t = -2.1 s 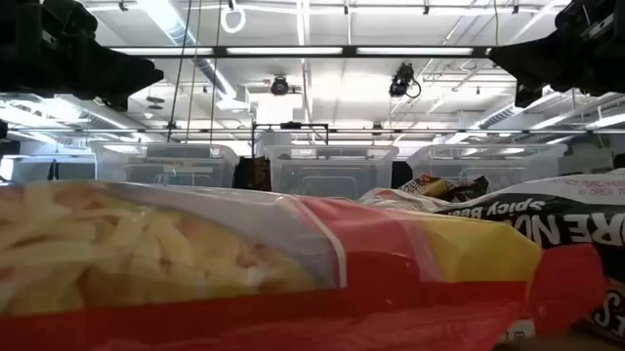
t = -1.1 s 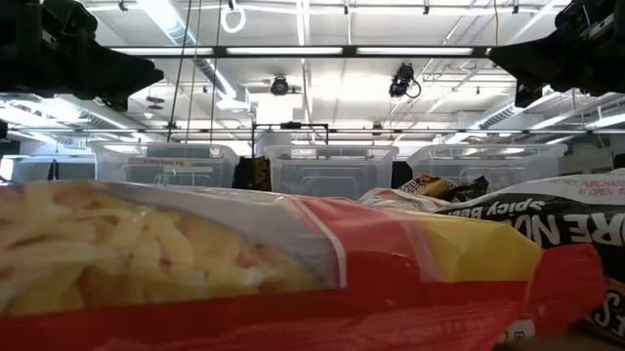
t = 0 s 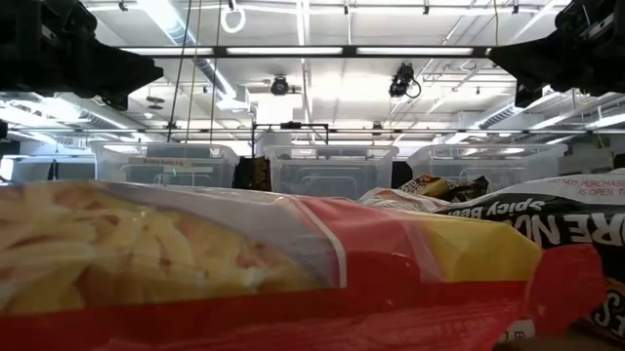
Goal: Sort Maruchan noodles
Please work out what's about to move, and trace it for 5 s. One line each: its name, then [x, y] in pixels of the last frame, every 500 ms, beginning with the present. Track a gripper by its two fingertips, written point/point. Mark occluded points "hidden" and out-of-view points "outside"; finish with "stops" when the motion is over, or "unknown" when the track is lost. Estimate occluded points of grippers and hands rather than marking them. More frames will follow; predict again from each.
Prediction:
black and orange noodle packet: [447, 196] [447, 196] [447, 196] [447, 196] [447, 196] [447, 196] [447, 196] [447, 196] [454, 198] [473, 196] [470, 196]
robot's left gripper: [163, 72]/[156, 63] [164, 86]/[159, 74] [167, 90]/[163, 79] [167, 89]/[163, 79] [167, 86]/[163, 77] [166, 57]/[162, 45] [166, 59]/[162, 47] stops
robot's right gripper: [488, 56]/[487, 57] [488, 56]/[487, 57] outside outside [460, 2]/[460, 3] [382, 9]/[382, 10] [396, 103]/[399, 109] [422, 166]/[415, 167] [457, 196]/[466, 196] [448, 142]/[454, 156] [527, 198]/[540, 205]

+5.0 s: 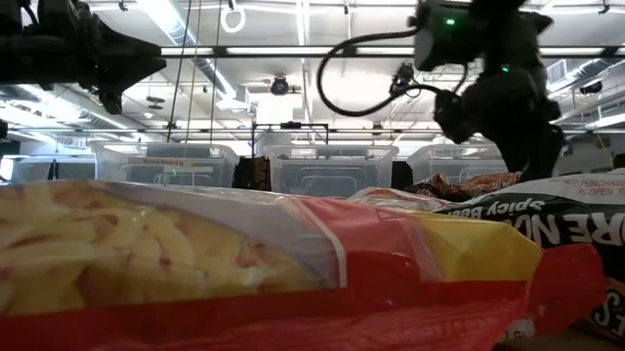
black and orange noodle packet: [470, 196] [457, 195] [454, 195] [449, 189] [441, 161] [448, 126] [479, 117] [502, 160] [507, 189] [506, 194] [506, 199]
white and orange noodle packet: [399, 209] [392, 209] [390, 209] [386, 209] [377, 209] [372, 209] stops
robot's left gripper: [167, 63]/[163, 51] [167, 64]/[164, 52] [167, 66]/[165, 54] [167, 70]/[166, 58] [166, 71]/[166, 59] [167, 71]/[166, 60] [167, 68]/[165, 56] [162, 30]/[157, 15] [177, 10]/outside [180, 15]/[178, 2] [180, 15]/[178, 1]
robot's right gripper: [527, 198]/[540, 205] [528, 192]/[548, 215] [510, 179]/[541, 224] [478, 211]/[505, 252] [455, 203]/[459, 208] [438, 87]/[440, 87] [485, 105]/[486, 104] [505, 155]/[506, 154] [509, 175]/[510, 174] [506, 182]/[507, 181] [508, 189]/[515, 181]

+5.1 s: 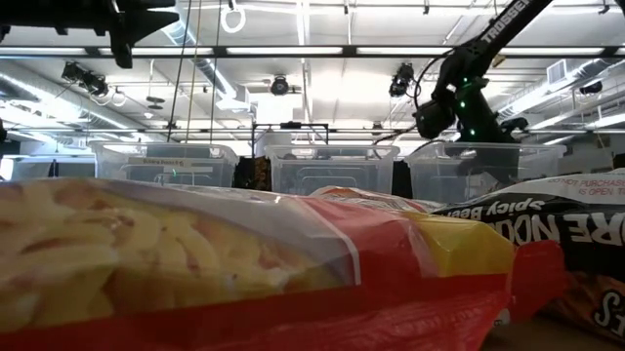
robot's left gripper: [181, 18]/[179, 3] [169, 29]/[168, 18] [169, 32]/[169, 21] [169, 32]/[169, 21] [169, 32]/[169, 21] [169, 32]/[168, 21] [169, 32]/[168, 22] stops
robot's right gripper: [508, 184]/[516, 176] [462, 130]/[472, 127] [465, 79]/[470, 89] outside outside outside outside outside outside outside outside

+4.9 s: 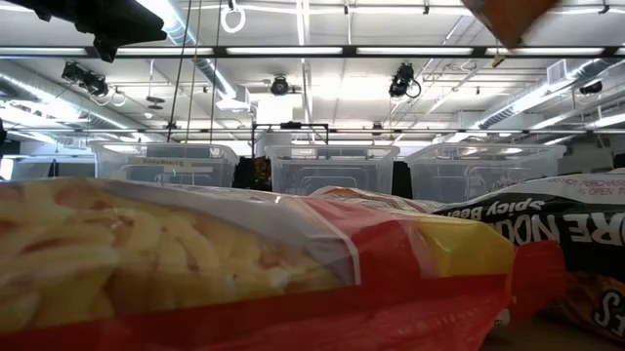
black and orange noodle packet: [509, 4] [457, 18] [459, 91] [450, 126] [441, 162] [434, 191] stops
robot's left gripper: [168, 37]/[167, 26] [168, 37]/[167, 26] [174, 9]/outside outside [206, 4]/outside [205, 5]/outside [204, 9]/outside [204, 23]/[206, 11] [152, 37]/[144, 19] outside outside
robot's right gripper: outside outside [444, 69]/[444, 69] [434, 123]/[434, 123] [430, 166]/[430, 166] [428, 178]/[428, 179] [426, 167]/[430, 170] [423, 104]/[427, 108] [382, 20]/[386, 30] [315, 15]/[323, 26] [318, 32]/[325, 40]

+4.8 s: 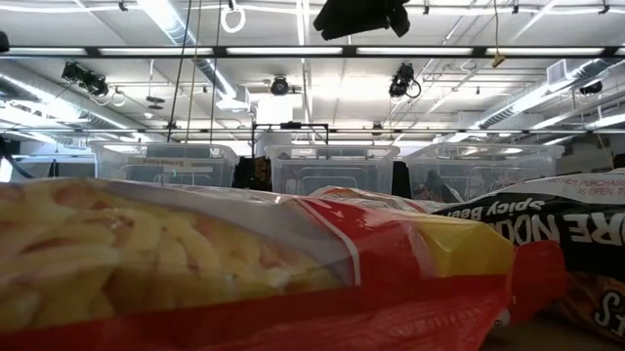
black and orange noodle packet: hidden hidden hidden [86, 135] hidden hidden hidden hidden hidden [470, 149] [471, 187]
robot's left gripper: outside outside outside [167, 41]/[166, 33] outside outside outside outside outside [204, 35]/[206, 17] [198, 7]/outside
robot's right gripper: [316, 29]/[323, 38] [330, 46]/[336, 51] [389, 1]/[392, 9] [441, 12]/[436, 24] outside outside outside outside [452, 101]/[459, 101] [457, 152]/[465, 151] [461, 189]/[469, 186]

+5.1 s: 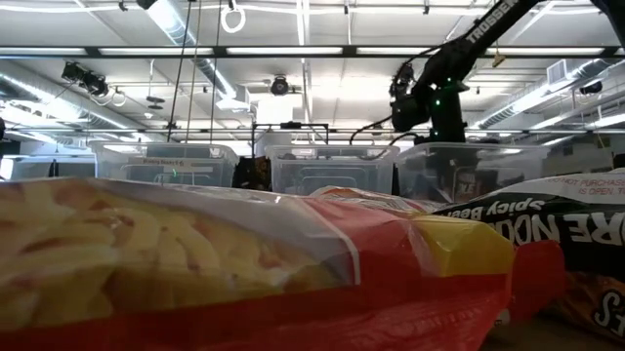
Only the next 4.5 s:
black and orange noodle packet: [471, 193] [444, 193] stops
black spicy beef noodle packet: [561, 249] [561, 249] [561, 249] [561, 249] [561, 249] [565, 246] [565, 243] [560, 239] [564, 235] [603, 234]
robot's right gripper: [453, 196]/[462, 194] [422, 185]/[439, 187] [418, 161]/[431, 164] [409, 51]/[407, 64] outside/[497, 36] outside [582, 180]/[557, 163] [508, 117]/[527, 128] [493, 210]/[564, 208] [597, 219]/[589, 203]

